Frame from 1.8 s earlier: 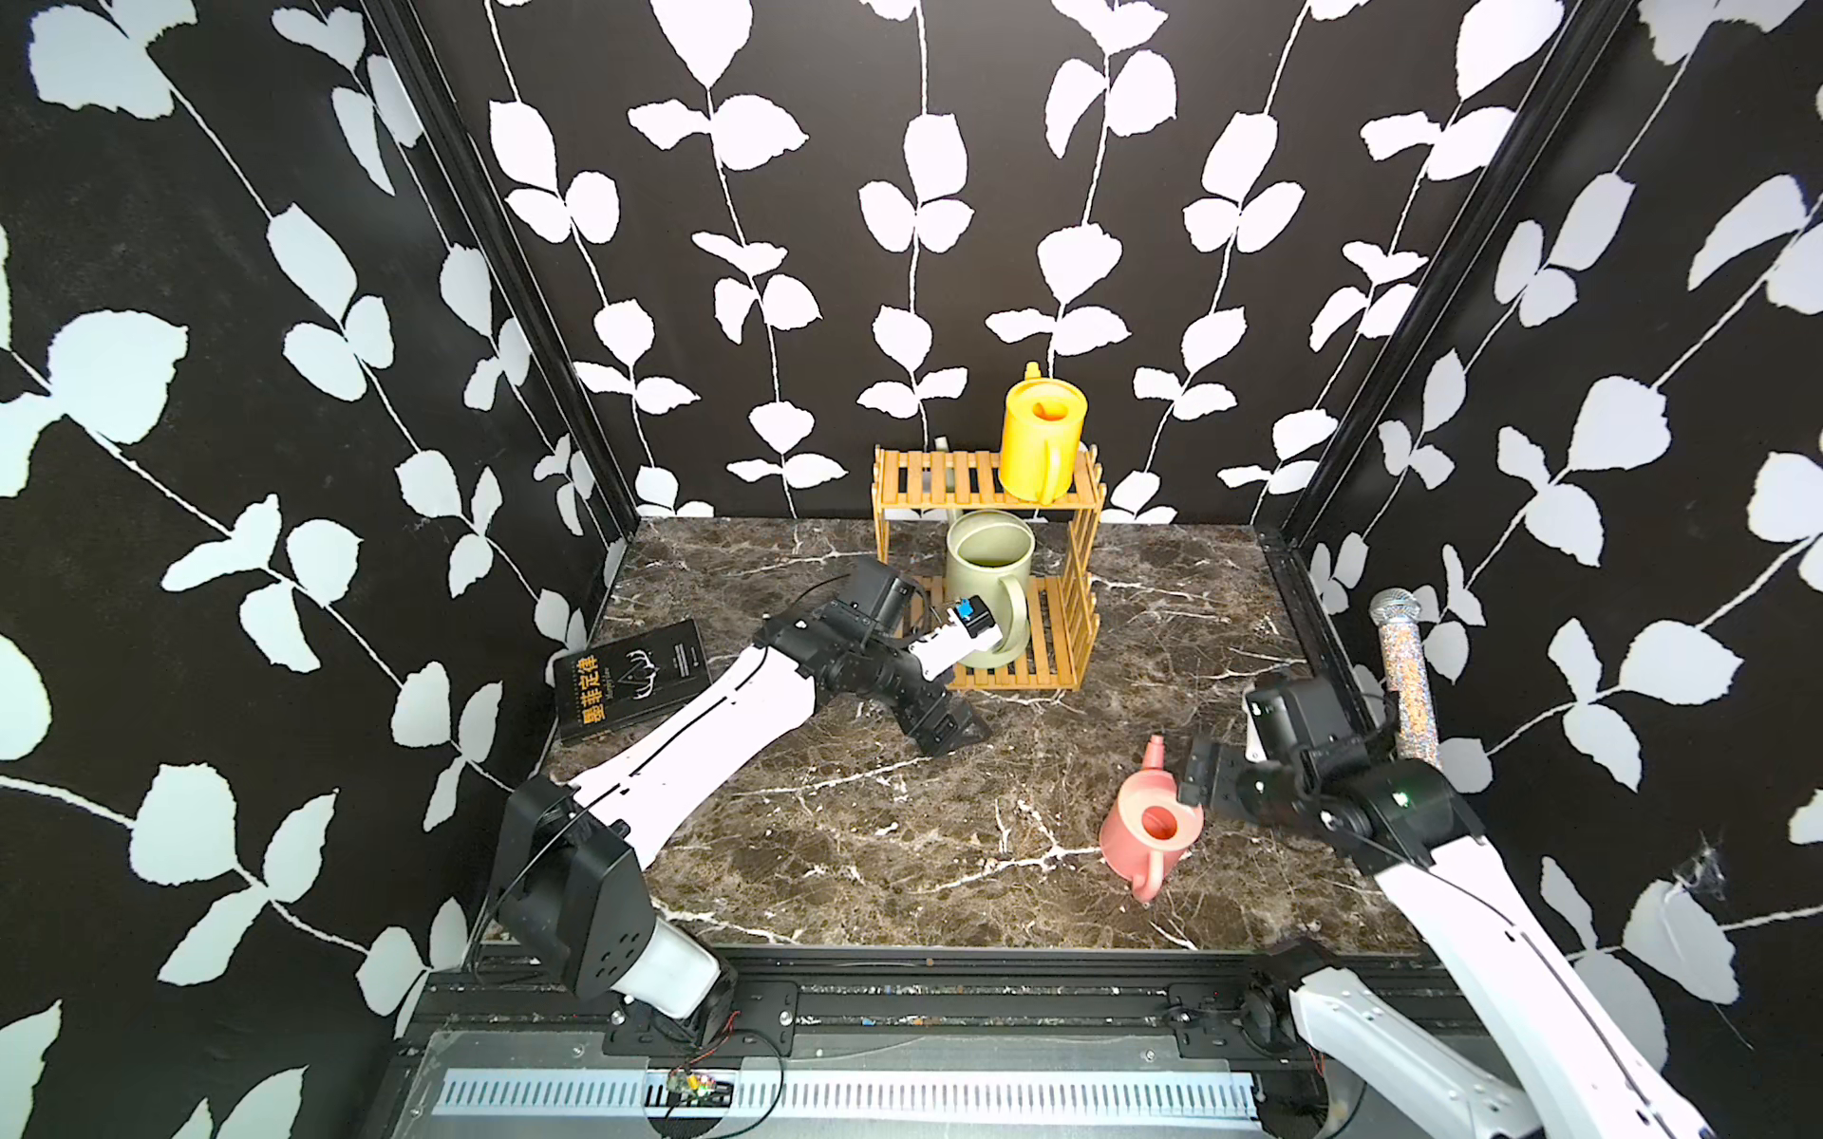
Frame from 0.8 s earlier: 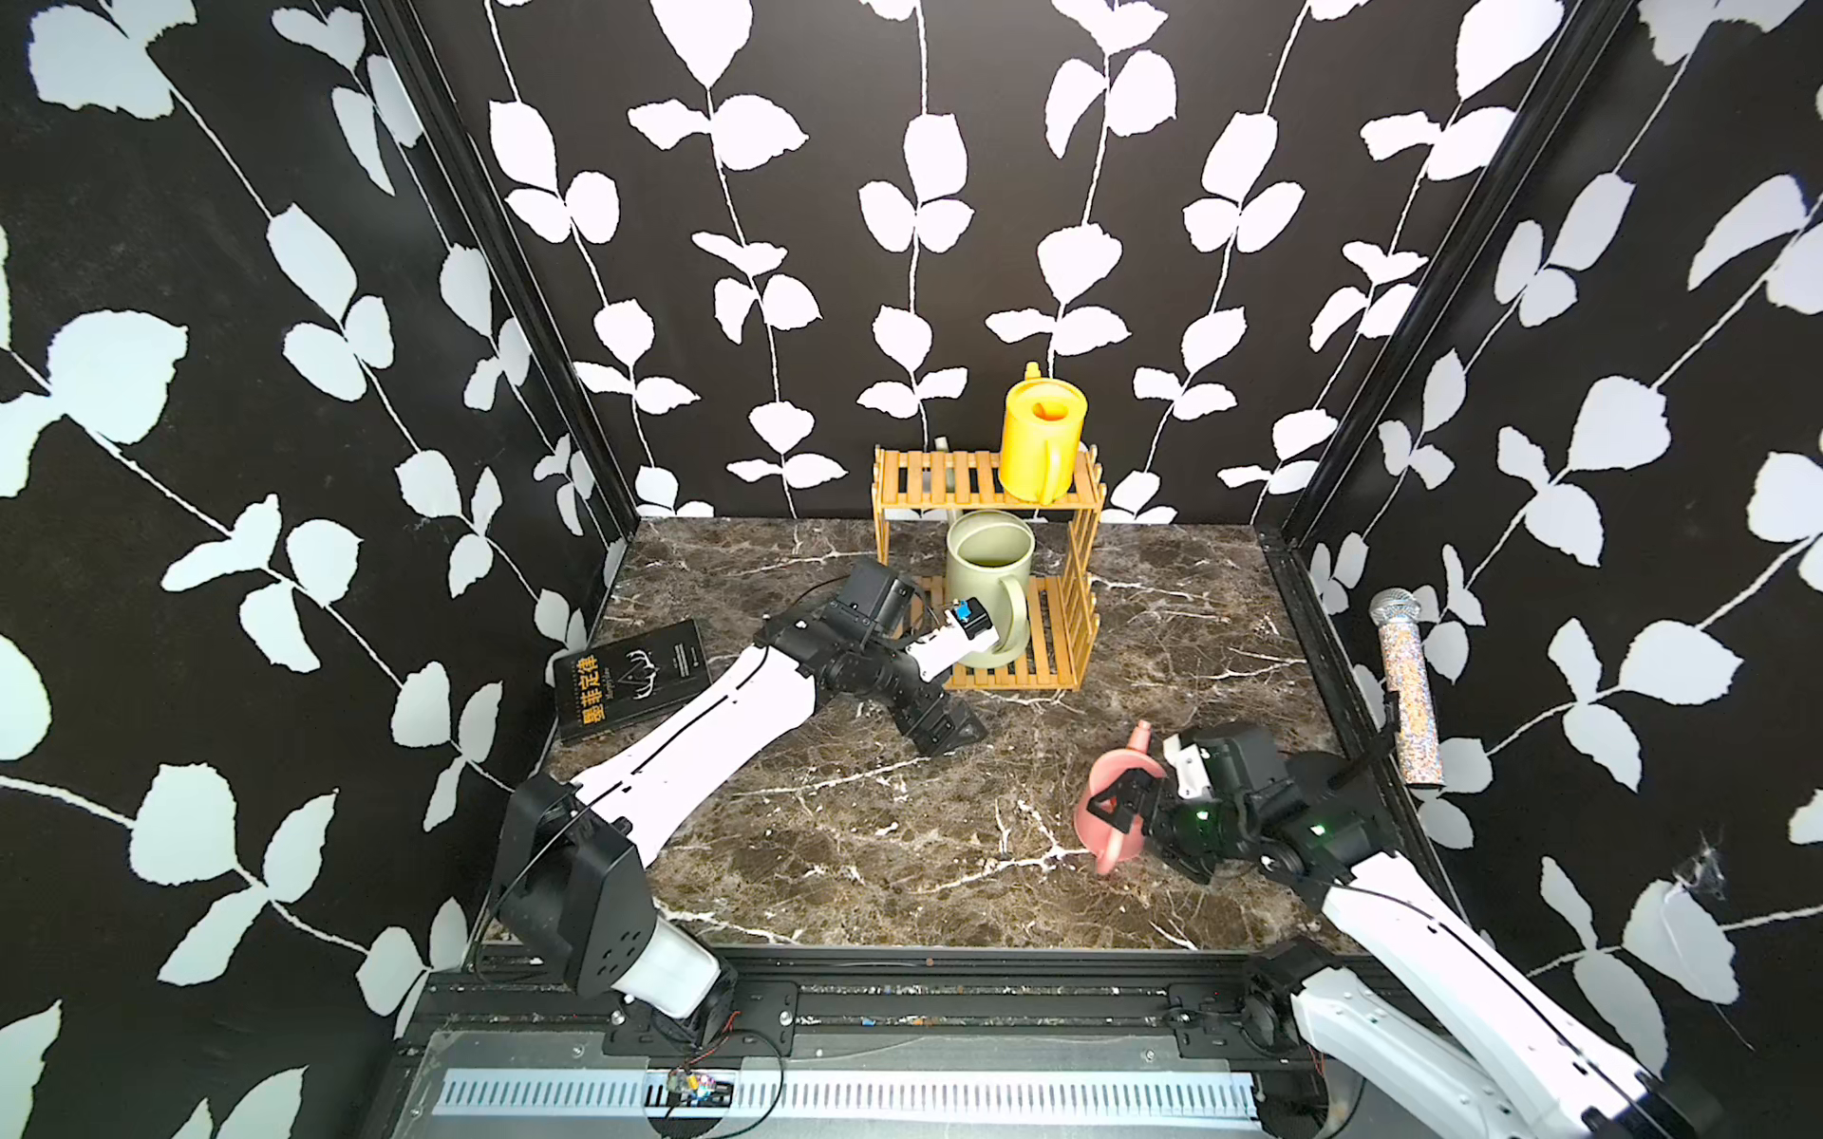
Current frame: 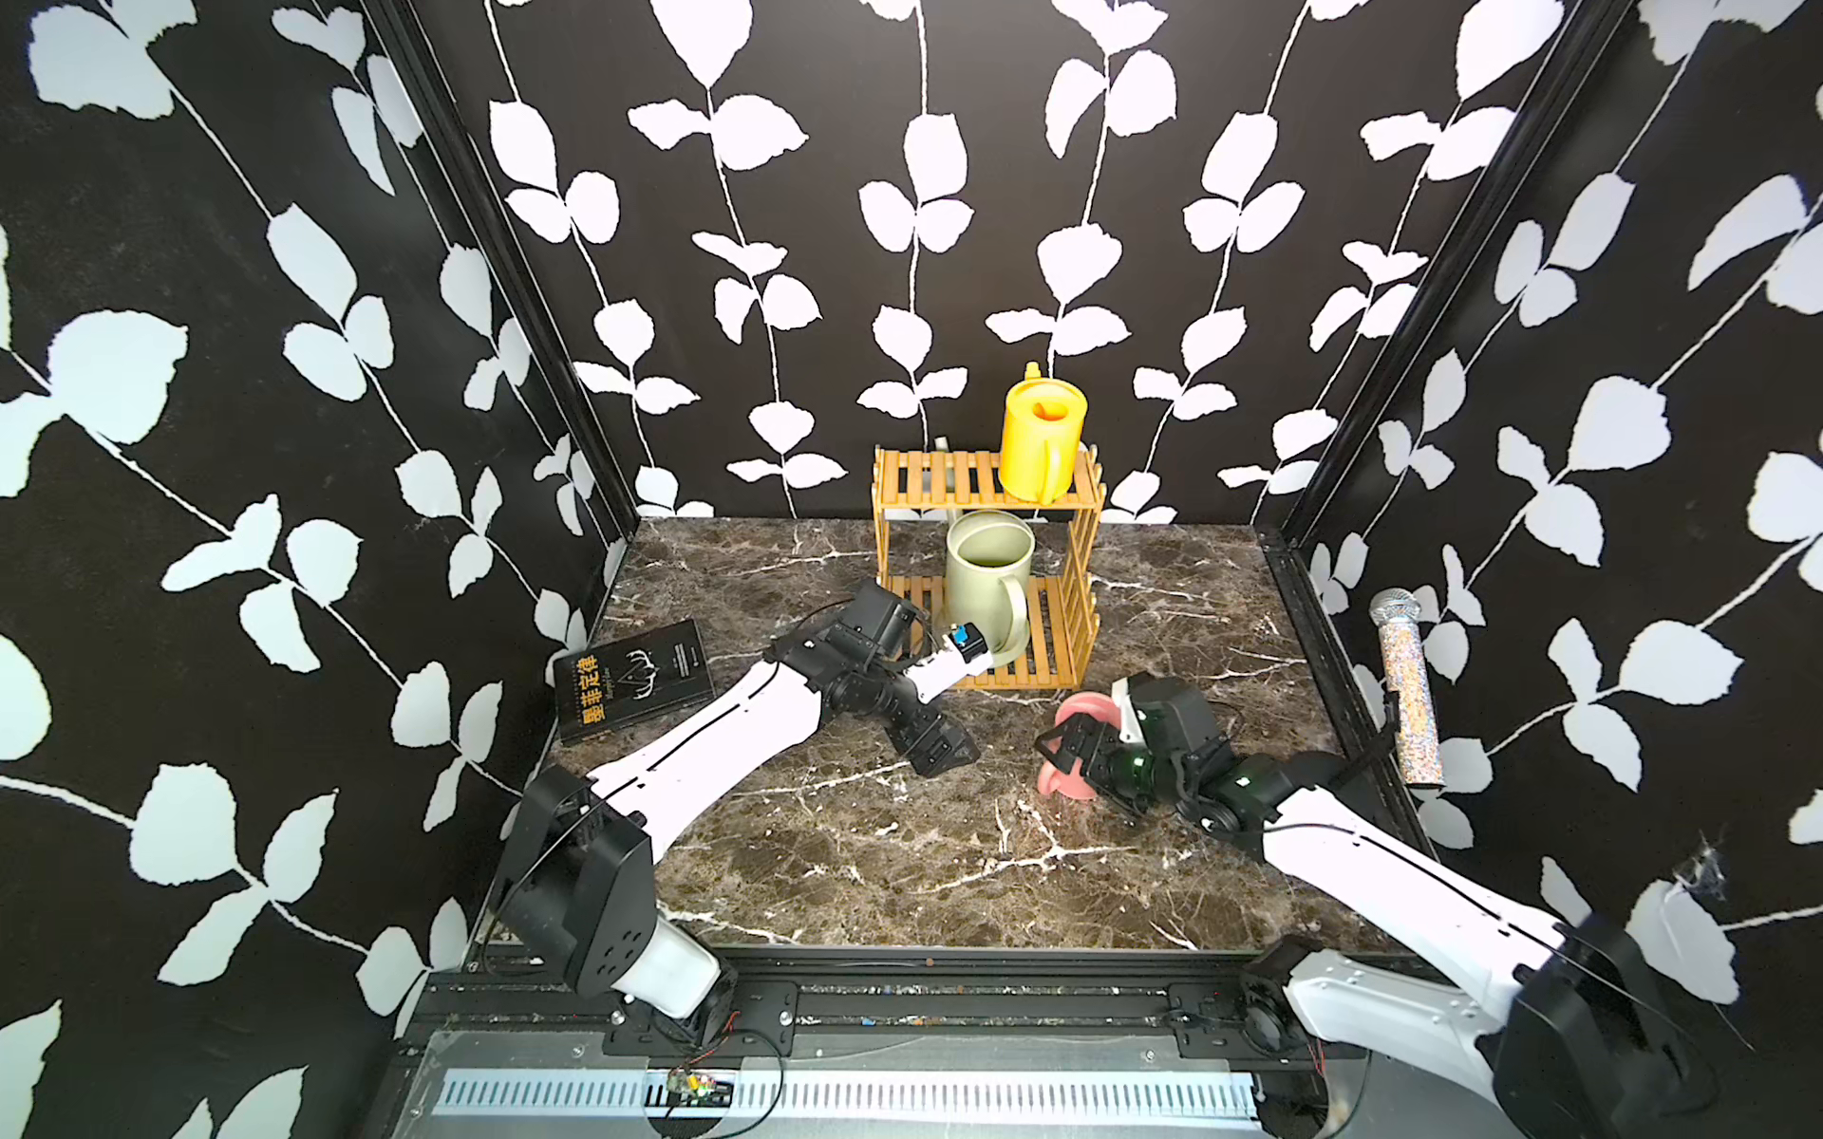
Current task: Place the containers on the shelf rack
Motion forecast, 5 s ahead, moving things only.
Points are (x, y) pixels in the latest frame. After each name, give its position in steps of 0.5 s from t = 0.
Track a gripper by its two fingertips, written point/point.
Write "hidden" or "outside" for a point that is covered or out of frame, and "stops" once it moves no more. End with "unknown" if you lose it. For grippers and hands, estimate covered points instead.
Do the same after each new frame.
pink watering can: (1085, 746) (1085, 743) (1088, 743) (1088, 743) (1089, 743) (1092, 736) (1096, 714) (1082, 676) (1040, 628) (992, 578) (954, 515)
robot's left gripper: (947, 704)/(981, 756) (992, 723)/(1022, 775) (1028, 740)/(1059, 788) (1049, 748)/(1074, 784) (1061, 758)/(1066, 765) (1062, 753)/(1067, 761) (1065, 726)/(1069, 735) (1044, 689)/(1049, 698) (998, 643)/(1003, 652) (946, 589)/(952, 596) (921, 545)/(930, 550)
robot's right gripper: (1037, 746)/(1083, 778) (1106, 730)/(1158, 765) (1139, 740)/(1202, 774) (1164, 752)/(1233, 782) (1163, 759)/(1235, 786) (1168, 759)/(1241, 786) (1190, 760)/(1268, 784) (1197, 745)/(1282, 751) (1166, 737)/(1246, 729) (1118, 730)/(1186, 701) (1096, 714)/(1160, 679)

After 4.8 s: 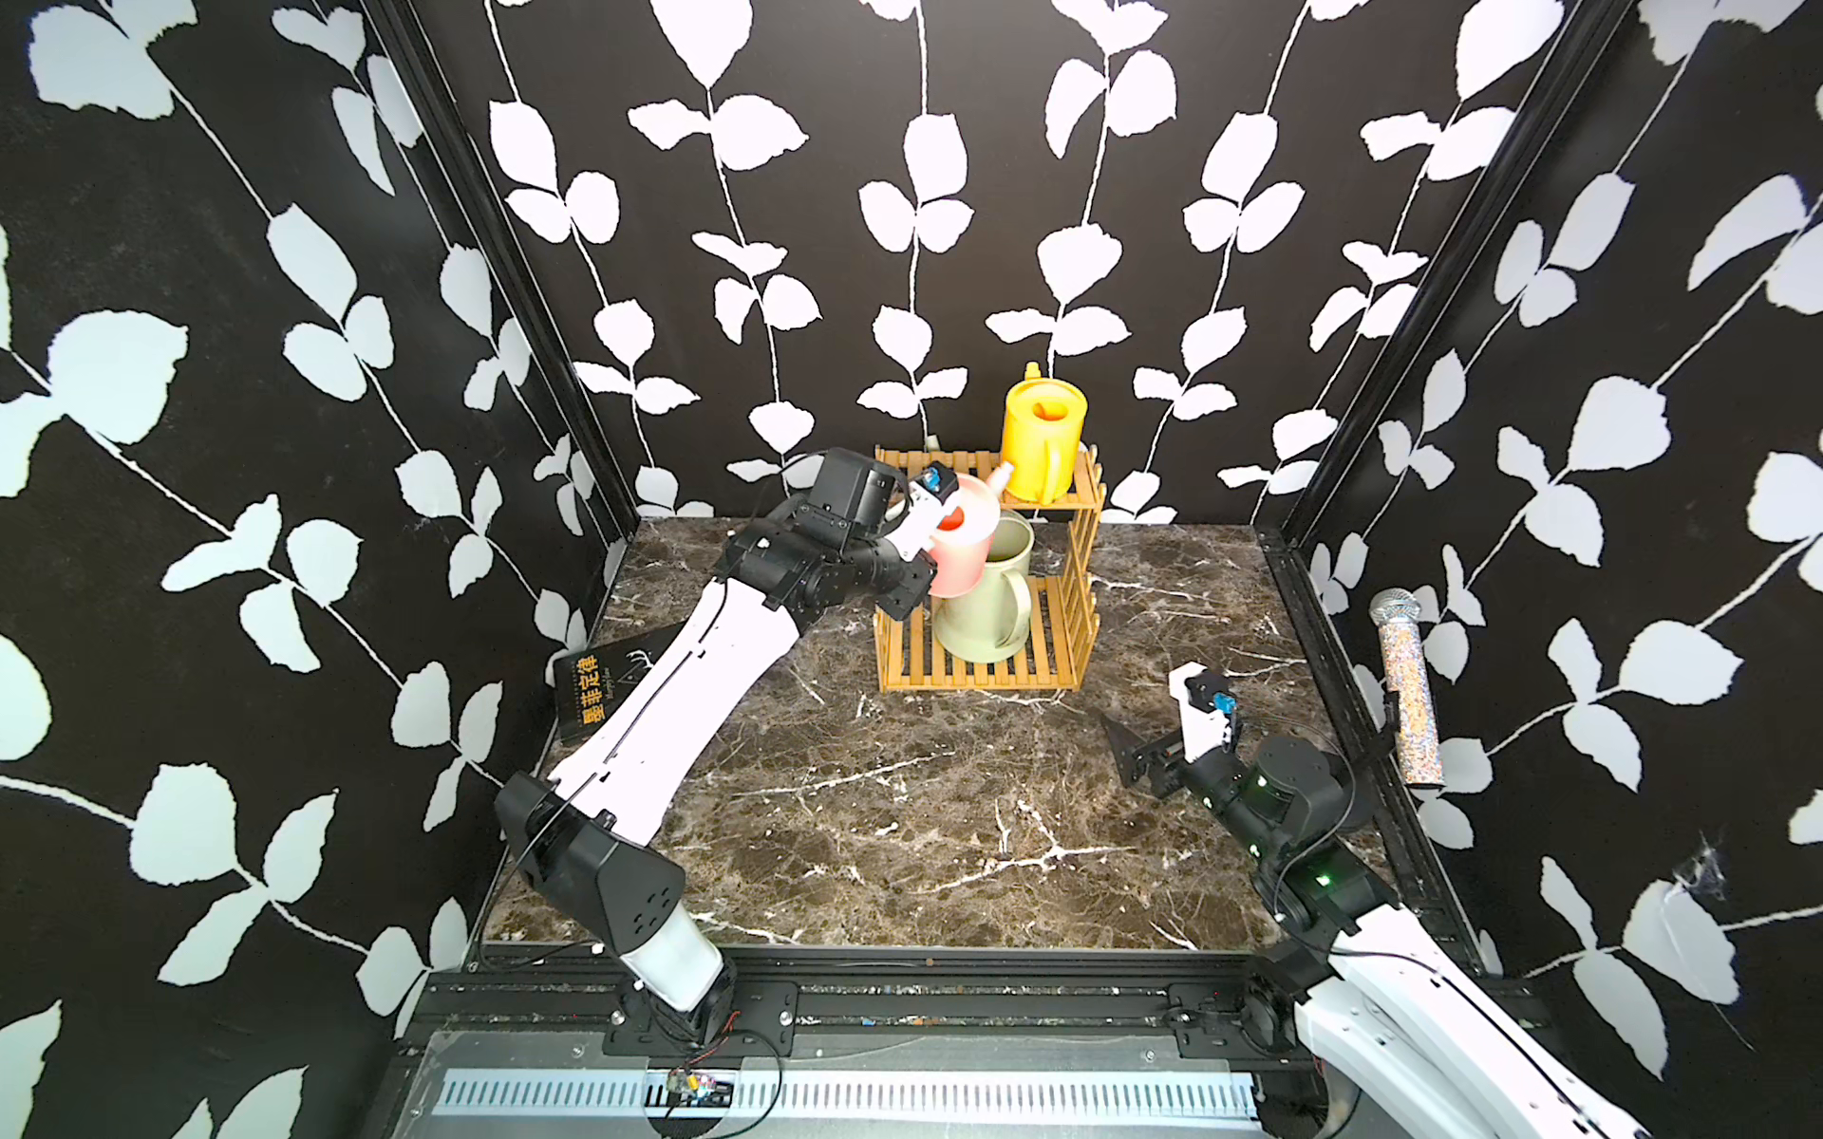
pink watering can: (960, 535) (946, 484) (956, 433) (953, 415) (945, 423) (938, 429) stops
robot's left gripper: (924, 562)/(932, 569) (916, 522)/(926, 526) (919, 474)/(929, 476) (941, 458)/(952, 460) (938, 470)/(949, 472) (933, 473)/(943, 474) (930, 473)/(946, 474) (932, 474)/(943, 474) (929, 471)/(940, 473) (921, 476)/(942, 478) (906, 487)/(932, 490)

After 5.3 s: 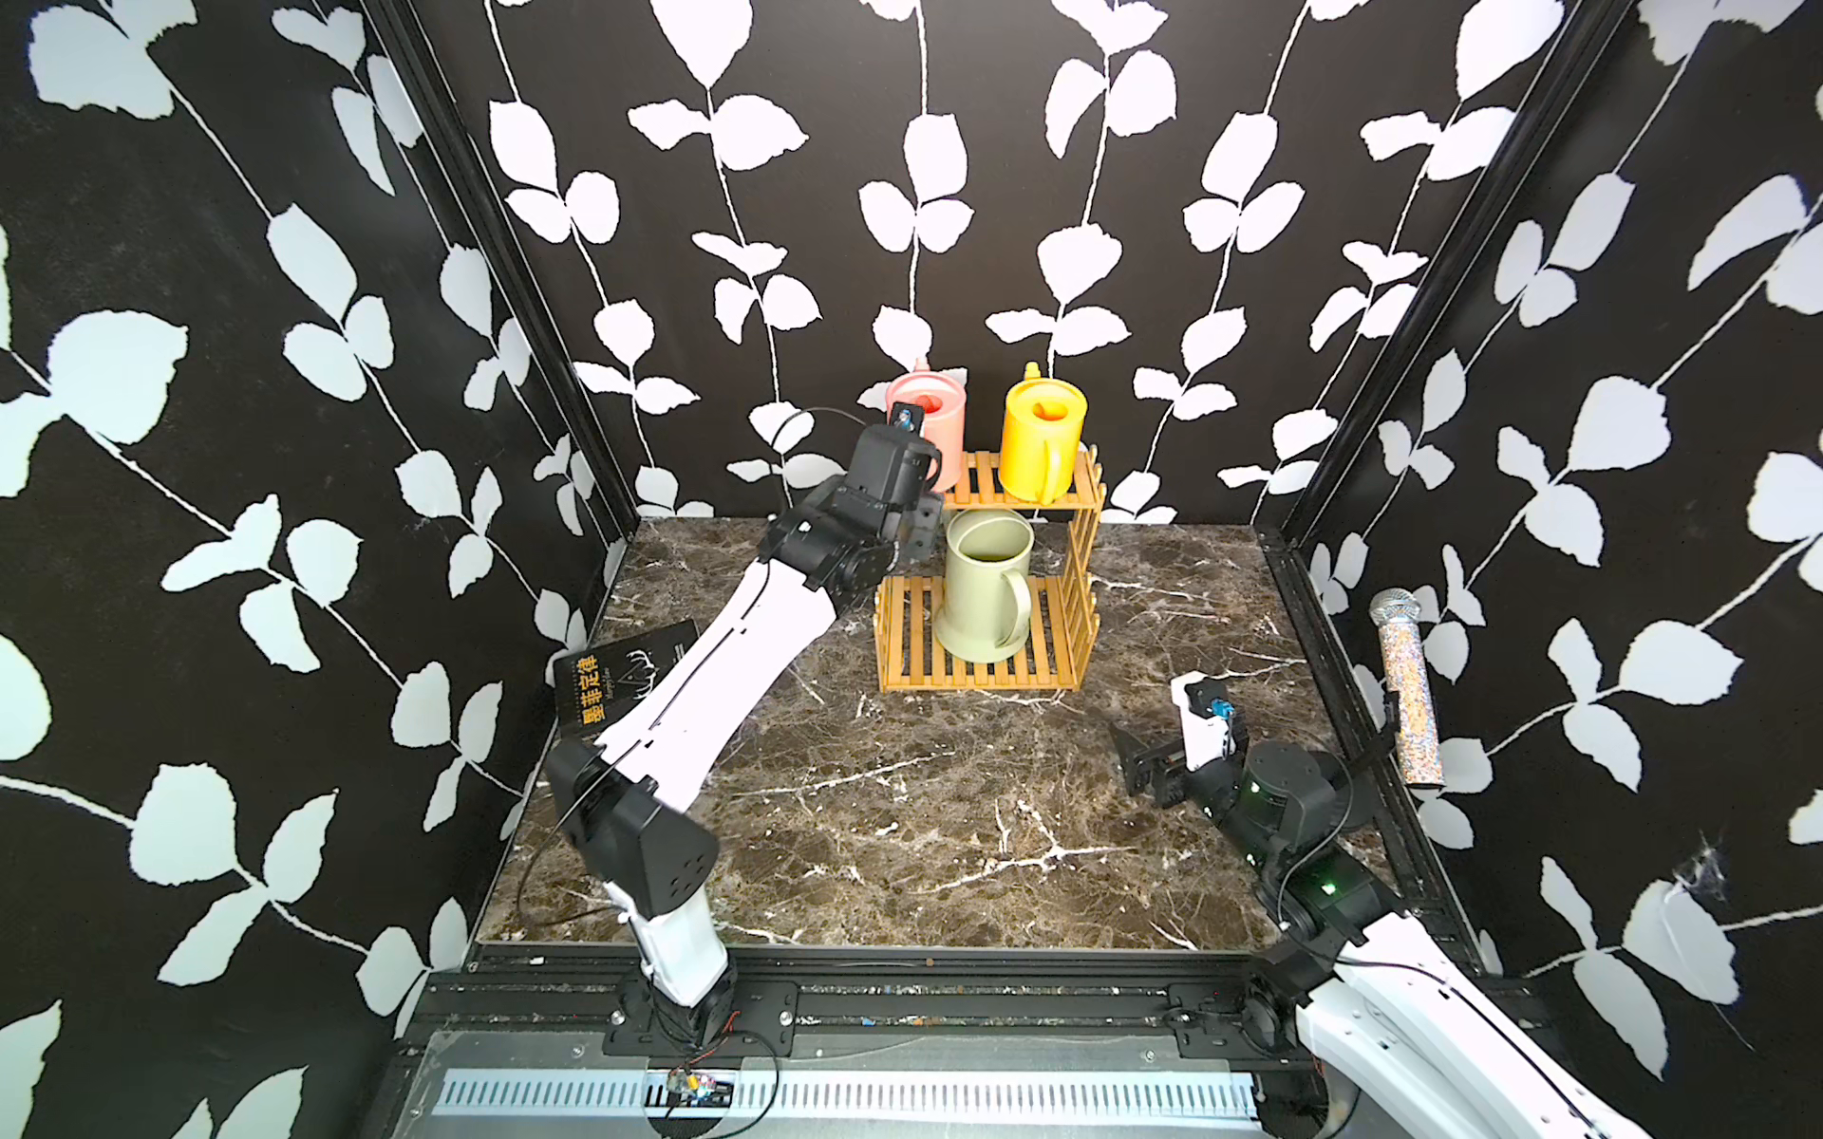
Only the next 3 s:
robot's left gripper: (880, 494)/(926, 503) (797, 525)/(870, 547) (719, 607)/(790, 615) (738, 655)/(802, 667) (733, 667)/(797, 679) (719, 669)/(785, 677) (716, 669)/(782, 675)
robot's right gripper: (1110, 727)/(1179, 699) (1132, 719)/(1207, 694) (1167, 714)/(1245, 702) (1179, 714)/(1254, 710) (1169, 694)/(1241, 690) (1165, 691)/(1234, 688) (1175, 679)/(1245, 680)

